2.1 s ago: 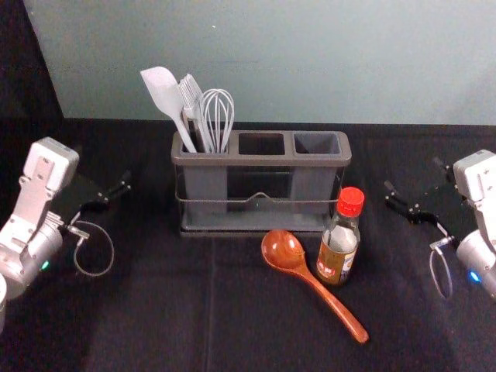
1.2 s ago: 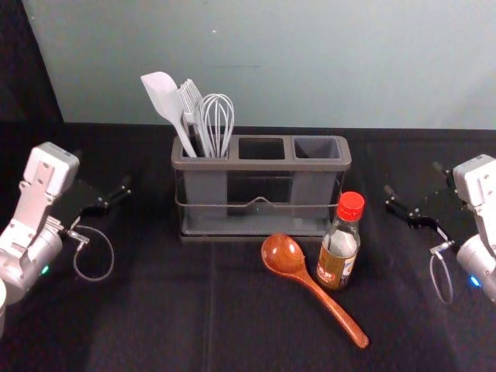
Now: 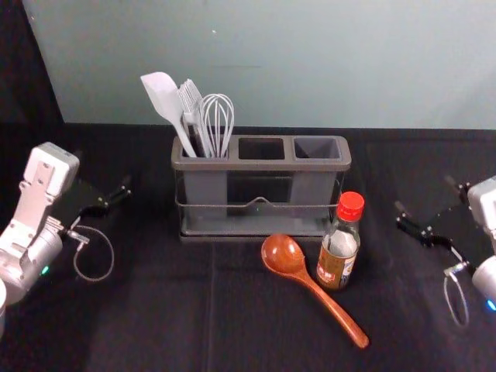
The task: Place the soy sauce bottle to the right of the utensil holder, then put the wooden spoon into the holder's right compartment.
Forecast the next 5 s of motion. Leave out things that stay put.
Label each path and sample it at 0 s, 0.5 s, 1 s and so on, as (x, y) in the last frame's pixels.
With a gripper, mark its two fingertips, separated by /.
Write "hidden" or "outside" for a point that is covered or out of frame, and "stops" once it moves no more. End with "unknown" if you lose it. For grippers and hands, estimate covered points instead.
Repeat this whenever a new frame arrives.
soy sauce bottle with red cap: (340, 241) (340, 241) (340, 241) (340, 241) (340, 241) (340, 241) (342, 241) (350, 238) (377, 227) (403, 211) (397, 203)
robot's right gripper: (398, 205)/(445, 180) (409, 228)/(458, 202) (395, 257)/(444, 228) (356, 259)/(402, 228) (326, 231)/(370, 203) (312, 221)/(353, 196) (320, 215)/(344, 201) (329, 209)/(347, 199) (359, 198)/(377, 188) (390, 179)/(409, 171) (400, 168)/(416, 159)

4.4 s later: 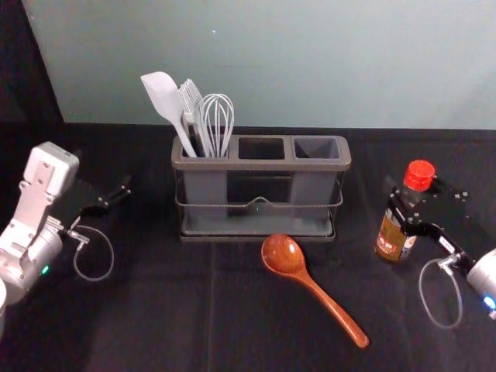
soy sauce bottle with red cap: (404, 213) (398, 204) (392, 196) (387, 187) (377, 184) (371, 183) (367, 185) stops
robot's right gripper: (388, 182)/(407, 173) (399, 170)/(416, 161) (391, 167)/(406, 158) (371, 160)/(386, 151) (362, 157)/(376, 149) (355, 158)/(369, 149) (351, 159)/(367, 149) (354, 156)/(388, 136) (374, 167)/(414, 145) (369, 228)/(407, 201) (349, 261)/(383, 227)

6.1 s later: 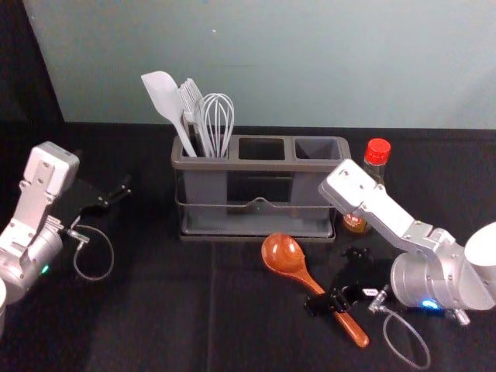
wooden spoon: (311, 283) (311, 283) (311, 283) (311, 283) (311, 283) (311, 282) (309, 278) (305, 275) (310, 291) (330, 240) (334, 187)
robot's right gripper: (304, 301)/(333, 261) (299, 305)/(329, 268) (298, 305)/(328, 269) (296, 305)/(326, 270) (295, 301)/(321, 272) (302, 292)/(314, 278) (307, 287)/(312, 282) (303, 279)/(308, 273) (307, 295)/(313, 289) (327, 247)/(333, 243) (334, 195)/(340, 191)

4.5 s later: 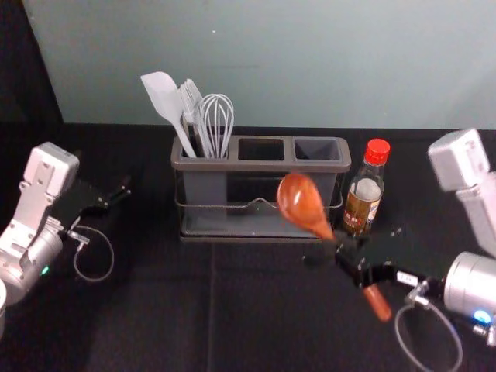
wooden spoon: (330, 240) (334, 187) (336, 138) (333, 103) (328, 75) (314, 64) (304, 59) (298, 60) (301, 75) (306, 89) (303, 151)
robot's right gripper: (327, 247)/(333, 243) (334, 195)/(340, 191) (334, 151)/(340, 146) (336, 111)/(343, 107) (327, 89)/(333, 85) (312, 77)/(319, 74) (300, 68)/(307, 66) (295, 71)/(301, 68) (298, 86)/(304, 83) (302, 102)/(308, 99) (301, 112)/(318, 106)

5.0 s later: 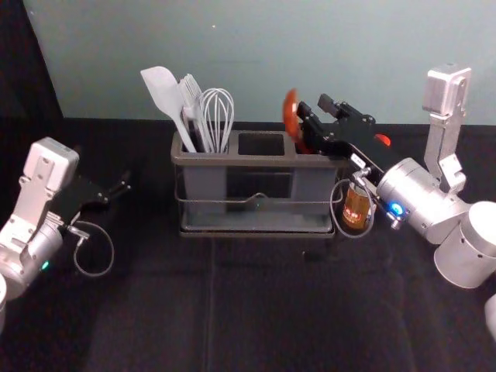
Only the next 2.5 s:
robot's right gripper: (301, 112)/(318, 106) (310, 124)/(348, 109) (342, 144)/(387, 123) (387, 164)/(433, 146) (413, 175)/(460, 161) (392, 162)/(439, 144)

